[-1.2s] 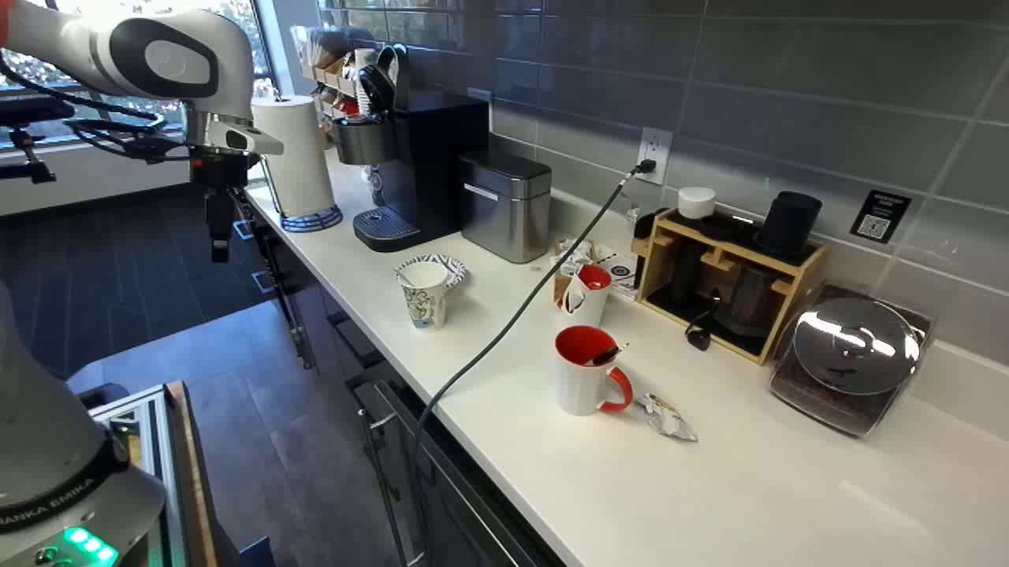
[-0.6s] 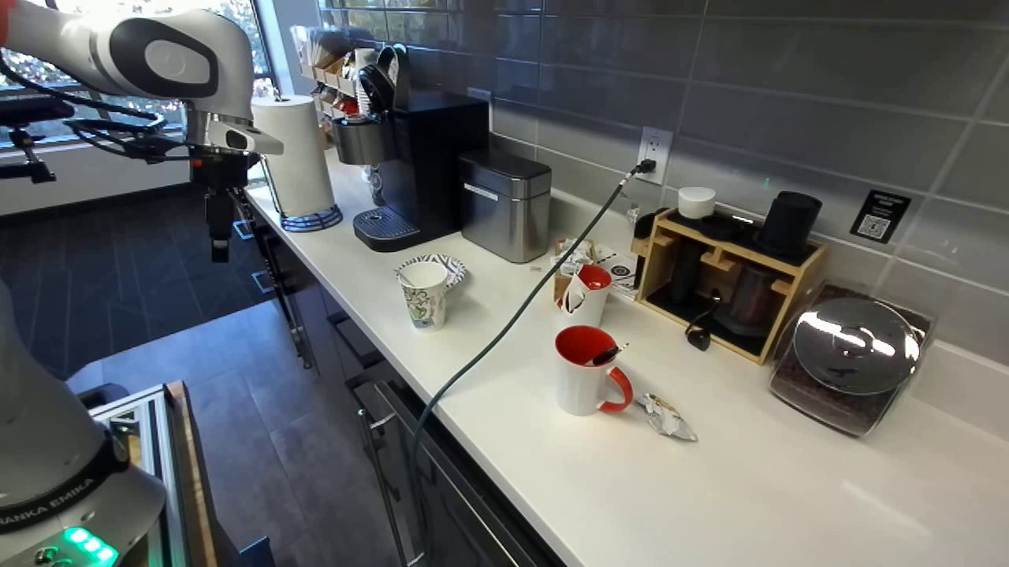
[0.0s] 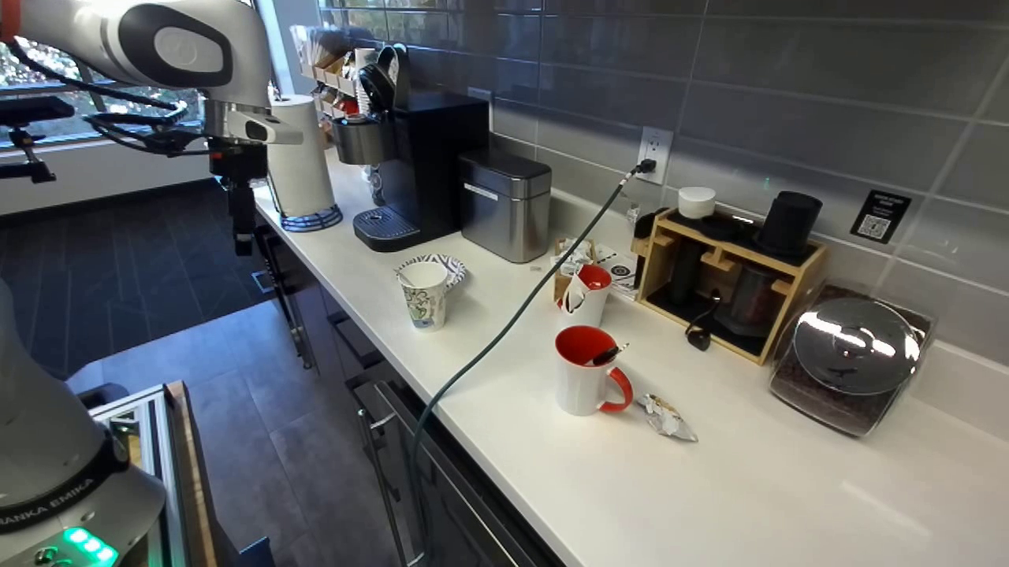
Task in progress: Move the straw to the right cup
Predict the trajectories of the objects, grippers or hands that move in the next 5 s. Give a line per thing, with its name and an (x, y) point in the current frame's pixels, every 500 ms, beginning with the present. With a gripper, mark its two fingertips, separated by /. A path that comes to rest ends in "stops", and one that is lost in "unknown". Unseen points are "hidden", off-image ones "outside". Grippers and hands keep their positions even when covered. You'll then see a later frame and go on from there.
white straw: (416, 293) (416, 293) (416, 293) (416, 293) (416, 293) (416, 293) (416, 293) (416, 293) (417, 293) (411, 265) (423, 248)
gripper: (247, 256)/(243, 241) (322, 230)/(295, 217) (335, 224)/(304, 212) (357, 212)/(318, 219) (375, 218)/(333, 227) (393, 235)/(350, 241) (423, 262)/(381, 263) (420, 277)/(392, 275) (403, 278)/(401, 278) (384, 245)/(383, 245) (368, 201)/(368, 201)

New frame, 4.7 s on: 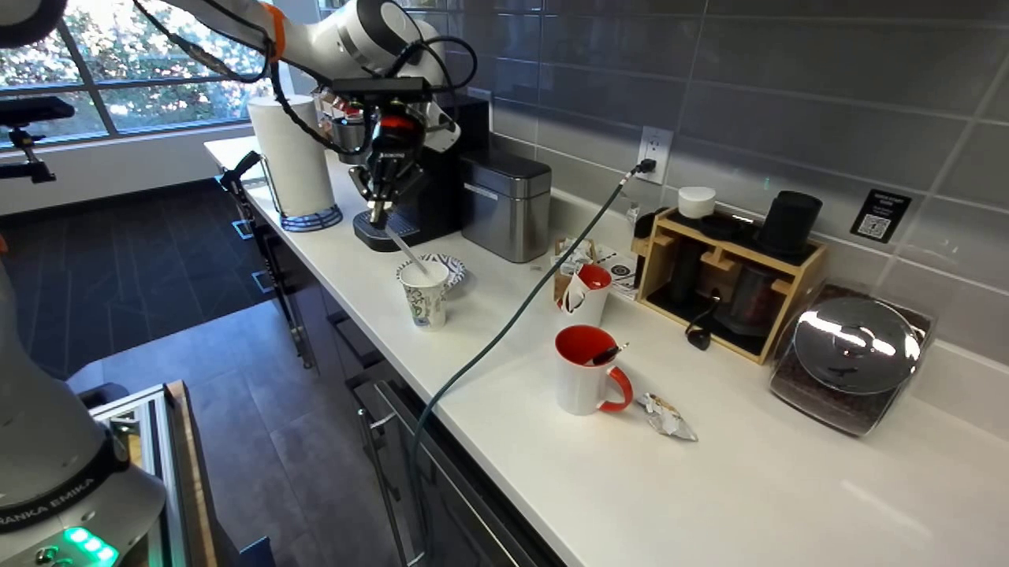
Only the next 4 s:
white straw: (408, 252) (430, 245) (451, 239) (498, 237) (561, 256) (577, 286) (586, 333) (593, 365) (593, 365)
gripper: (380, 227)/(379, 227) (373, 196)/(373, 196) (392, 215)/(391, 216) (471, 177)/(470, 177) (573, 204)/(572, 204) (587, 239)/(587, 239) (601, 260)/(586, 262) (566, 238)/(506, 234) (458, 239)/(378, 212)

